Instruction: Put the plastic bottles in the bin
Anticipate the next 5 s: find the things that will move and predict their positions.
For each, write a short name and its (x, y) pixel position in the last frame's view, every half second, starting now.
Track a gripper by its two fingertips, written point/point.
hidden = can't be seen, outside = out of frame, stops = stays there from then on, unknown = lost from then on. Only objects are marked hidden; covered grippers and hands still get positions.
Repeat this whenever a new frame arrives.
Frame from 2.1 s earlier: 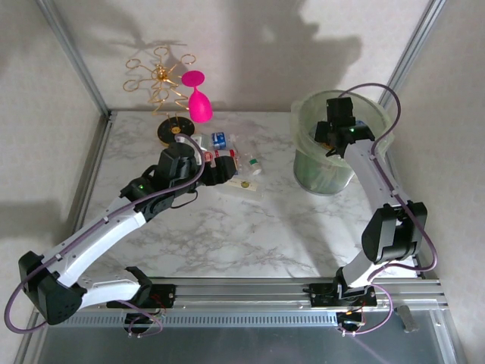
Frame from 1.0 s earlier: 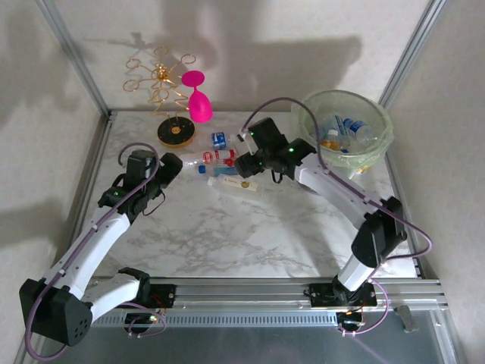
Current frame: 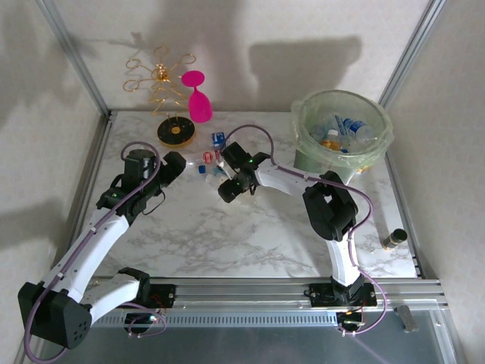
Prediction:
clear bottle with cream label: (233, 189) (231, 192) (230, 192) (254, 156) (334, 107) (340, 108) (334, 118) (328, 127) hidden (325, 130) (325, 130)
robot's left gripper: (162, 176)/(179, 159) (163, 175)/(180, 159) (161, 170)/(178, 155) (205, 161)/(225, 157) (215, 165)/(238, 164) (216, 165)/(239, 166) (216, 166)/(239, 168) (215, 167)/(239, 168) (207, 162)/(230, 160) (177, 166)/(196, 153) (173, 176)/(192, 163)
robot's right gripper: (227, 195)/(242, 183) (226, 203)/(236, 192) (225, 199)/(234, 189) (247, 163)/(260, 155) (323, 112)/(340, 113) (331, 111)/(346, 114) (319, 129)/(332, 134) (321, 115)/(344, 123) (305, 112)/(321, 114) (246, 136)/(264, 130) (233, 144)/(253, 137)

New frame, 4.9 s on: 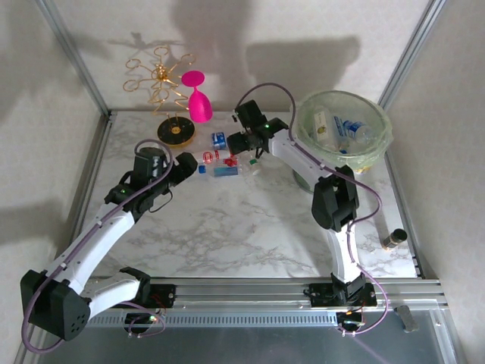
clear bottle with green label: (249, 155) (249, 155) (249, 155) (252, 155) (258, 154) (261, 146) (295, 123) (333, 110) (345, 118) (346, 130) (347, 134)
robot's left gripper: (173, 173)/(191, 160) (176, 177)/(194, 165) (176, 177)/(195, 166) (177, 177)/(195, 166) (177, 175)/(195, 164) (181, 161)/(199, 153) (234, 160)/(255, 162) (235, 161)/(256, 161) (225, 165)/(245, 164) (225, 166)/(246, 166) (222, 164)/(242, 163)
robot's right gripper: (235, 145)/(255, 138) (235, 144)/(255, 137) (241, 145)/(258, 140) (242, 147)/(257, 144) (248, 152)/(261, 149) (243, 140)/(256, 136) (271, 111)/(287, 108) (333, 90)/(350, 93) (347, 107)/(363, 112) (338, 117)/(359, 123) (337, 114)/(356, 120)

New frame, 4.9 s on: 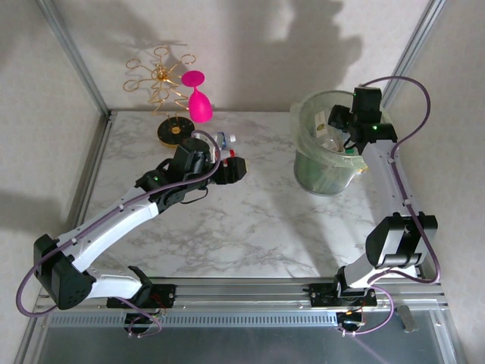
blue-capped bottle with red flower label: (222, 168) (222, 168) (222, 168) (222, 168) (222, 168) (222, 168) (222, 168) (222, 168) (221, 172) (220, 178) (225, 178)
robot's left gripper: (223, 165)/(243, 164) (202, 157)/(222, 151) (202, 160)/(222, 153) (200, 159)/(219, 152) (188, 161)/(207, 150) (164, 181)/(177, 163) (163, 181)/(175, 163) (165, 184)/(177, 167) stops
robot's right gripper: (337, 115)/(358, 121) (327, 109)/(349, 113) (330, 119)/(355, 125) (337, 114)/(353, 119) (272, 118)/(287, 115) (223, 157)/(243, 145) (208, 155)/(229, 145) (211, 159)/(231, 150) (212, 177)/(230, 167) (214, 186)/(227, 176) (224, 188)/(234, 181)

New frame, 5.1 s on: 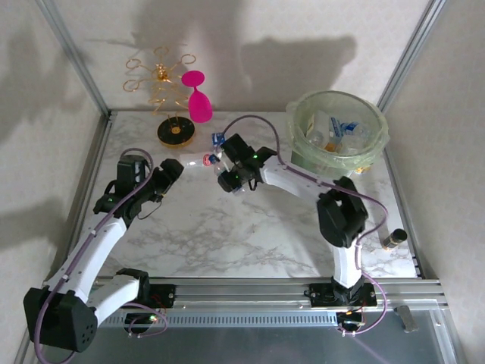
blue-capped bottle with red flower label: (227, 174) (250, 135) (331, 100) (333, 112) (336, 123) hidden hidden (337, 130) stops
robot's left gripper: (168, 183)/(180, 167) (216, 164)/(233, 159) (221, 164)/(240, 162) (222, 166)/(241, 164) (221, 167)/(241, 165) (218, 166)/(239, 163) (194, 159)/(210, 145) (186, 167)/(194, 147) (195, 167)/(200, 149) (192, 167)/(196, 153) (188, 169)/(192, 156)
robot's right gripper: (225, 183)/(235, 176) (243, 147)/(256, 141) (321, 107)/(337, 107) (333, 114)/(347, 117) (326, 123)/(346, 127) (327, 121)/(351, 126) (291, 116)/(317, 115) (253, 144)/(277, 136) (264, 145)/(288, 138) stops

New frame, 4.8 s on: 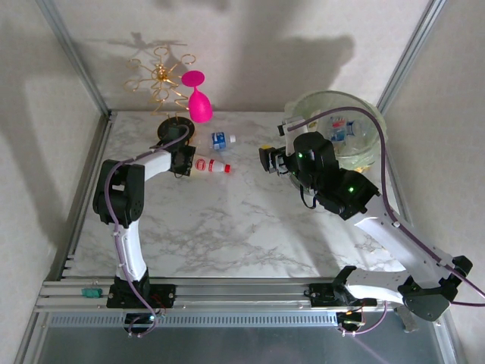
clear bottle with red cap: (202, 164) (202, 167) (197, 185) (204, 174) (218, 162) (227, 160) (236, 154) (276, 133) (353, 106) (347, 98) (337, 104)
robot's left gripper: (188, 168)/(192, 155) (188, 170)/(191, 159) (184, 185)/(188, 175) (189, 166)/(195, 155) (209, 143)/(215, 137) (222, 139)/(226, 135) (226, 139)/(232, 134) (190, 114)/(208, 110) (201, 143)/(220, 137) (201, 148)/(221, 142) (201, 148)/(221, 142)
robot's right gripper: (265, 147)/(290, 140) (265, 147)/(290, 139) (258, 149)/(283, 141) (234, 159)/(255, 149) (231, 154)/(245, 149) (226, 161)/(232, 159) (226, 161)/(229, 160) (276, 119)/(283, 120) (345, 107)/(359, 111) (340, 96)/(348, 105) (329, 100)/(332, 111)

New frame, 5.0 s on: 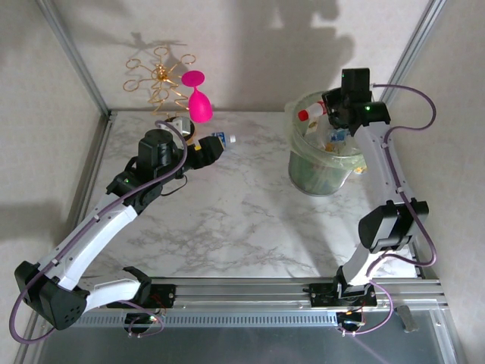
clear bottle with red cap: (337, 104) (337, 102) (331, 98) (326, 96) stops
white-capped bottle with blue label: (215, 141) (215, 141) (215, 141) (215, 141) (215, 141) (215, 141) (215, 141) (214, 138) (213, 140) (207, 147) (196, 159)
robot's left gripper: (201, 148)/(221, 142) (200, 147)/(220, 141) (199, 147)/(218, 141) (196, 144)/(216, 135) (189, 145)/(206, 128) (201, 161)/(209, 140) (212, 159)/(215, 135) (210, 148)/(211, 128) (207, 148)/(208, 132) (199, 152)/(201, 139) (187, 167)/(191, 155)
robot's right gripper: (329, 100)/(332, 111) (329, 97)/(334, 114) (337, 88)/(344, 110) (347, 89)/(358, 106) (280, 99)/(292, 102) (292, 108)/(305, 108) (299, 112)/(313, 113) (299, 115)/(312, 115) (302, 117)/(315, 117) (303, 116)/(316, 116) (289, 130)/(303, 128)

